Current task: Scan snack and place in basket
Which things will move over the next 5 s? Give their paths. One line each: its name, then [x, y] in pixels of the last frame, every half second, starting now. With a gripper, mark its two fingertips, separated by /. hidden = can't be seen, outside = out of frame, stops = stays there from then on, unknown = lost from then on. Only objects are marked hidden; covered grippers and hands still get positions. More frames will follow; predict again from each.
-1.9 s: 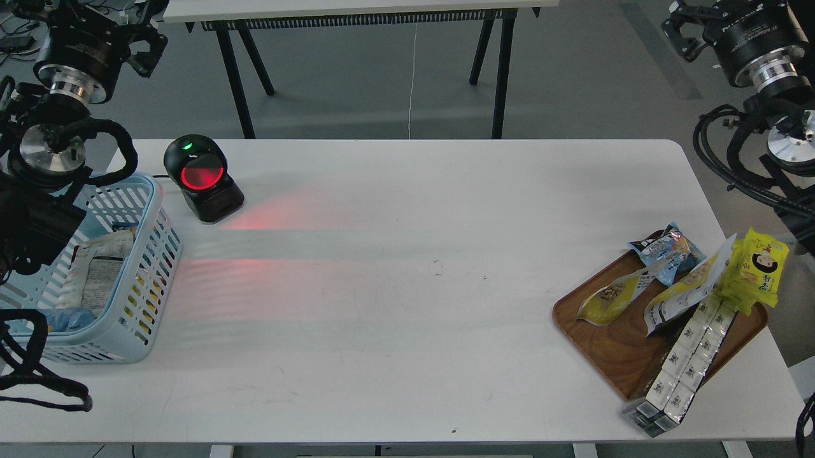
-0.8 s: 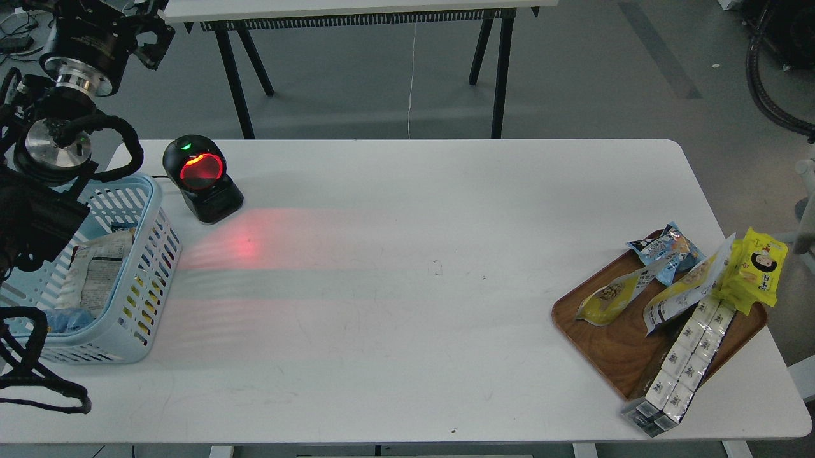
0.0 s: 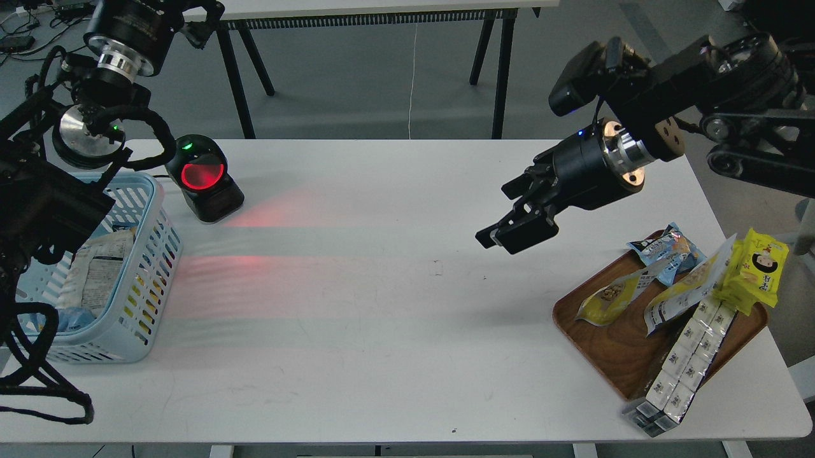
yellow and white snack pouch: [616, 295] [616, 295] [616, 295] [600, 278] [566, 240] [475, 225] [399, 246] [367, 260] [366, 265] [392, 267] [399, 267]
robot's right gripper: [487, 241]/[511, 198] [587, 285]/[588, 233] [629, 288]/[628, 254] [627, 270]/[627, 270] [590, 223]/[590, 223] [493, 200]/[493, 200] [411, 222]/[411, 222] [374, 248]/[374, 248] [382, 246]/[382, 246] [389, 255]/[389, 250] [371, 247]/[375, 193]

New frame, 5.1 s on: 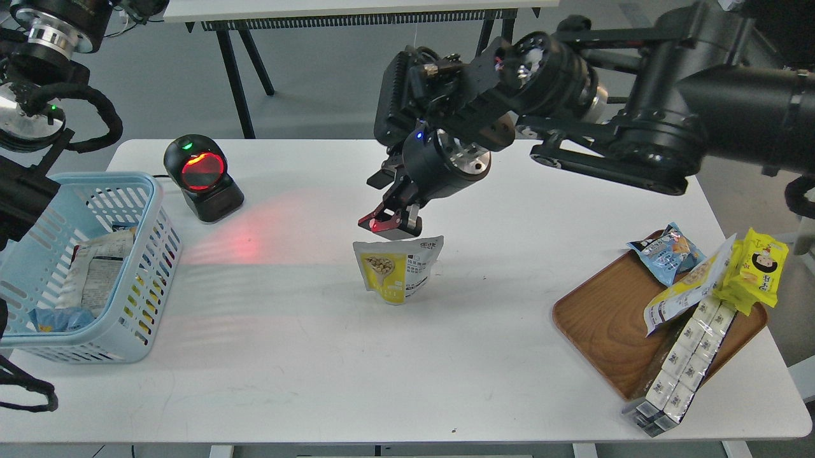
yellow and white snack pouch: [399, 267] [399, 267] [399, 267] [399, 267] [399, 267] [399, 267] [401, 265] [401, 262] [340, 221] [272, 209] [269, 206]
robot's left gripper: outside outside outside [436, 154]/[398, 110] [407, 253]/[379, 206] [420, 274]/[399, 239] [411, 257]/[407, 250] [408, 247]/[408, 247] [343, 205]/[343, 205] [276, 192]/[276, 192] [272, 191]/[272, 191]
robot's right gripper: [372, 237]/[382, 179] [455, 132]/[487, 120] outside/[608, 46] outside/[697, 7] [704, 22]/[646, 76] [700, 34]/[644, 87] [705, 28]/[646, 81] [712, 25]/[652, 79] [723, 22]/[662, 76] [727, 15]/[664, 70] [728, 16]/[665, 70]

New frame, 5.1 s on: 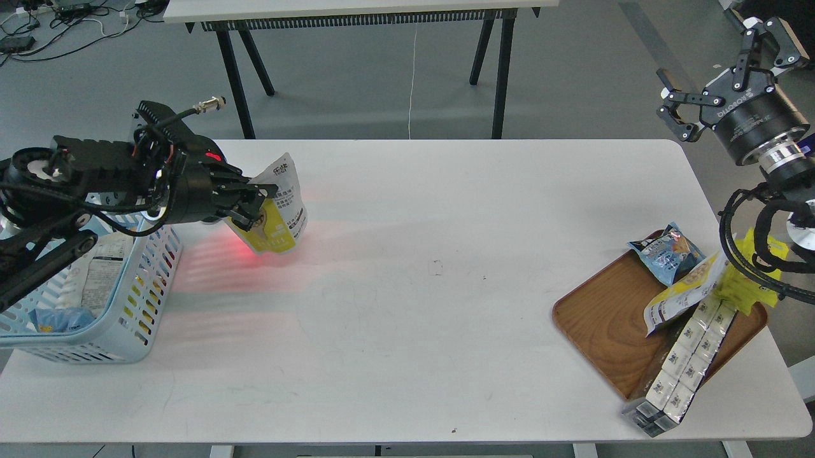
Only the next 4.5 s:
yellow and white snack pouch: [269, 206] [268, 199] [266, 190] [255, 179] [175, 152] [50, 163] [73, 217] [110, 239] stops
robot's left gripper: [271, 190]/[271, 190] [270, 184]/[269, 184] [267, 173]/[267, 173] [267, 166]/[266, 166] [171, 128]/[171, 128] [34, 145]/[33, 145] [63, 191]/[42, 177] [96, 61]/[45, 52] outside outside
robot's right gripper: [728, 16]/[665, 70] [732, 14]/[668, 68] [739, 13]/[674, 68] [741, 10]/[675, 64] [741, 11]/[675, 65] [779, 7]/[709, 59] [786, 8]/[715, 59] outside/[714, 51] outside outside/[708, 13]

